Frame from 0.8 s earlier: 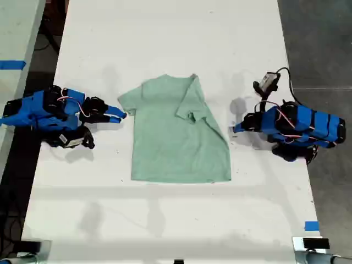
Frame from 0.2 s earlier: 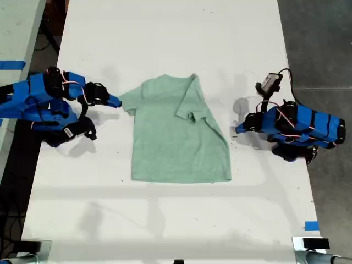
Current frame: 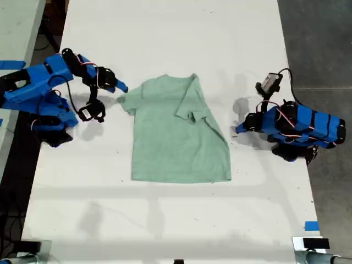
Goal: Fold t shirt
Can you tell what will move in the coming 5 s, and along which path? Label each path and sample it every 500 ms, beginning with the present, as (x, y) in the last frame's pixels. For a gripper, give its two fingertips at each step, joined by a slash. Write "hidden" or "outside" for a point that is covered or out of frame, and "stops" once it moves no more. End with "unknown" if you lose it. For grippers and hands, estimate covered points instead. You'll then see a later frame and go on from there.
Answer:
robot's left gripper: (121, 90)/(127, 90) (119, 90)/(127, 91) (128, 96)/(128, 96) (156, 92)/(157, 92) (175, 112)/(186, 113) (152, 81)/(153, 81) (125, 122)/(125, 122) (121, 131)/(123, 130) stops

